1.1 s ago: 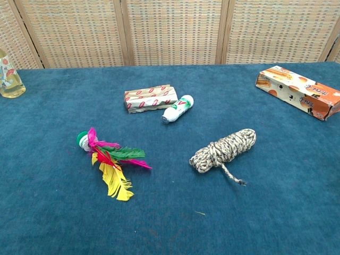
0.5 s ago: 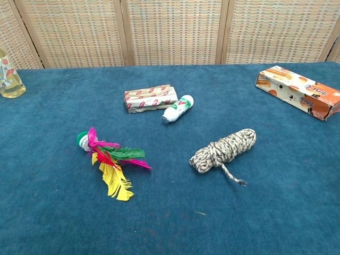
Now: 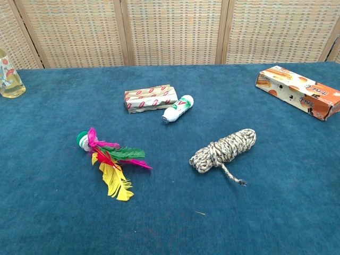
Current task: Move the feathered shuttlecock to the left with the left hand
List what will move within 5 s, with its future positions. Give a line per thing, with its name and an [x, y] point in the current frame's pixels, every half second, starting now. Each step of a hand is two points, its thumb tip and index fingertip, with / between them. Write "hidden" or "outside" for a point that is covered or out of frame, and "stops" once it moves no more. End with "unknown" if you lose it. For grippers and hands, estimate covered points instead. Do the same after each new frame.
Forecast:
multicolored feathered shuttlecock: [109, 159] [109, 159] [109, 159] [109, 159] [109, 159] [109, 158] [110, 150] [88, 135] [50, 118] [45, 116] [39, 113]
left five-fingered robot hand: outside [0, 126]/[13, 90] [46, 130]/[67, 102] [97, 145]/[113, 124] [118, 158]/[130, 142] [124, 160]/[130, 149] [123, 150]/[125, 141] [92, 130]/[92, 123] [43, 107]/[40, 102] [31, 103]/[28, 98] [28, 105]/[35, 85]

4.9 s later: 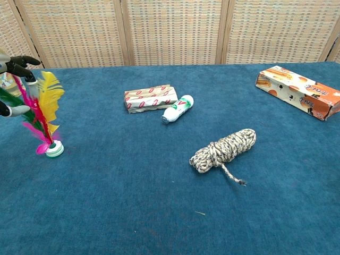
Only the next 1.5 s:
left five-fingered robot hand: [29, 108]/[34, 98] [28, 92]/[41, 36] [0, 68]/[5, 10] outside

